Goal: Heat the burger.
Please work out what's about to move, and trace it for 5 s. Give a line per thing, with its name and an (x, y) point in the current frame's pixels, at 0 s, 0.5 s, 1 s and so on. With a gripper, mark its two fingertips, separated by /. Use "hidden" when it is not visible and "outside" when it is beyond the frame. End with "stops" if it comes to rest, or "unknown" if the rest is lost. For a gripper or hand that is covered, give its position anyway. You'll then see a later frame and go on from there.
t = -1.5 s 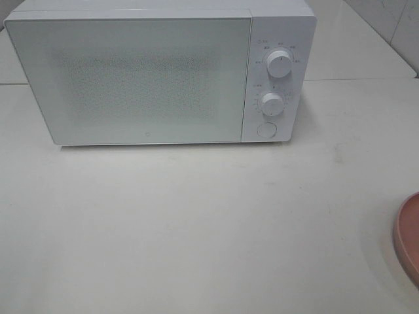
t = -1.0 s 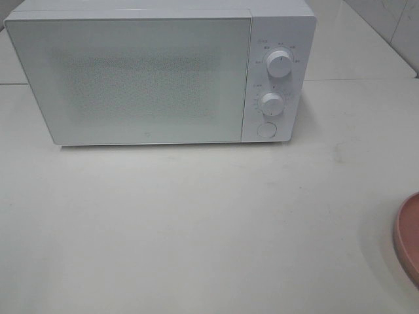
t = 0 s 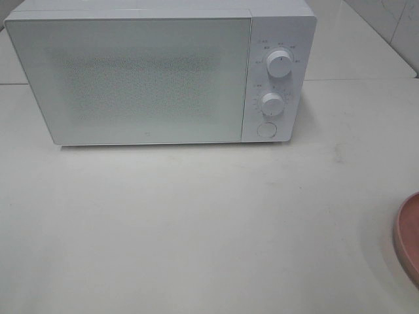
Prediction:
black robot gripper: outside outside outside (352, 116)/(360, 113) (302, 129)/(309, 127) (284, 139)/(289, 137) (276, 136)/(282, 135) (281, 125)/(287, 125) (306, 125)/(310, 129) (299, 137)/(301, 143) (284, 149)/(285, 156)

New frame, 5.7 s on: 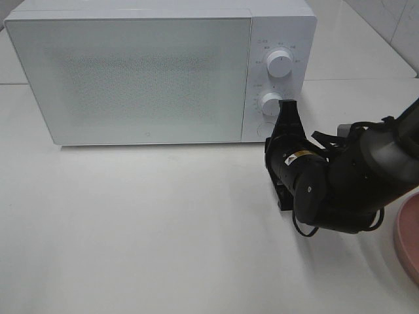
white microwave door: (137, 80) (137, 80) (137, 80) (137, 80) (127, 93) (111, 115) (94, 137) (90, 141) stops
black robot gripper: (269, 140)/(270, 145) (263, 132)/(264, 136) (265, 129)/(265, 134) (263, 128)/(264, 133) (264, 128)/(265, 132) (265, 128)/(266, 133) (266, 128)/(267, 133) (274, 136)/(275, 141) (266, 158)/(269, 162) (288, 189)/(293, 191) (336, 206)/(342, 208)

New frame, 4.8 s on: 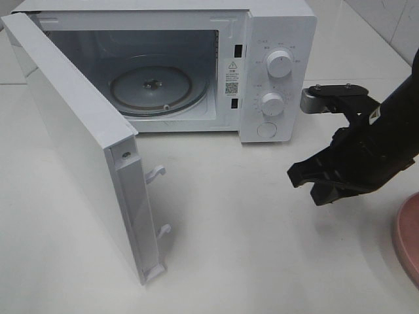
pink plate: (409, 237) (409, 237) (409, 237) (409, 237) (410, 237) (410, 237) (411, 236) hidden hidden hidden (412, 196)
black robot gripper: (316, 198)/(321, 200) (367, 217)/(374, 219) (375, 242)/(393, 234) (375, 258)/(400, 244) (379, 262)/(402, 247) (388, 261)/(404, 249) (397, 261)/(407, 251) (405, 251)/(412, 243) (412, 239)/(418, 232) (412, 228)/(418, 221) (409, 226)/(416, 217)

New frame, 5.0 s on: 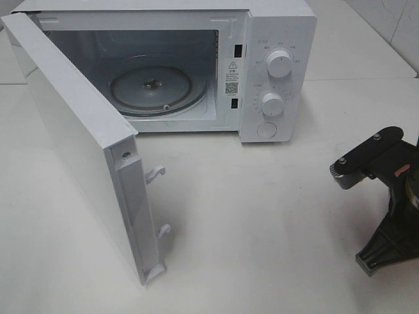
pink plate: (412, 196) (405, 193) (386, 198) (357, 198) (320, 192) (291, 176) (279, 178) (279, 168) (264, 155) (248, 145) (227, 143)
burger: hidden (415, 154) (384, 158) (340, 161) (296, 161) (264, 147) (248, 155) (251, 145) (238, 132) (223, 122) (201, 121)
black robot gripper: (409, 226)/(416, 217) (405, 220)/(411, 210) (396, 220)/(401, 208) (374, 218)/(379, 205) (344, 210)/(348, 197) (325, 198)/(327, 184) (327, 201)/(329, 187) (336, 186)/(339, 173) (321, 175)/(323, 162) (303, 165)/(306, 153) (277, 160)/(280, 148)

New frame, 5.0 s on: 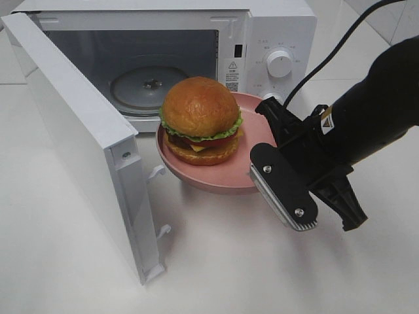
pink plate: (227, 143) (205, 133) (184, 124) (168, 115) (161, 106) (158, 97) (156, 88) (157, 88) (156, 85) stops
burger: (201, 121) (182, 112) (163, 106) (146, 100) (138, 89) (139, 77) (139, 64) stops
black robot gripper: (277, 160)/(280, 148) (248, 148)/(252, 137) (221, 137)/(225, 127) (201, 127)/(204, 117) (190, 118)/(193, 109) (185, 112)/(188, 103) (181, 106)/(184, 97) (180, 108)/(183, 99) (177, 104)/(180, 95) (176, 115)/(176, 85) (180, 127)/(181, 75)

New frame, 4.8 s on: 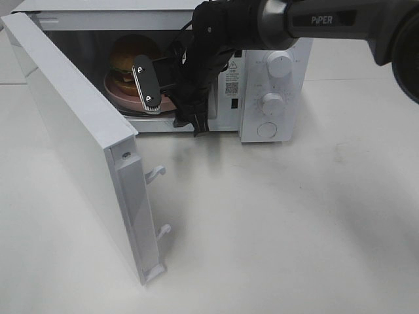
black robot gripper: (177, 124)/(177, 76) (186, 132)/(187, 73) (202, 137)/(206, 75) (220, 145)/(228, 78) (240, 155)/(255, 86) (277, 181)/(313, 111) (327, 210)/(381, 129) (375, 237)/(415, 150) outside outside outside

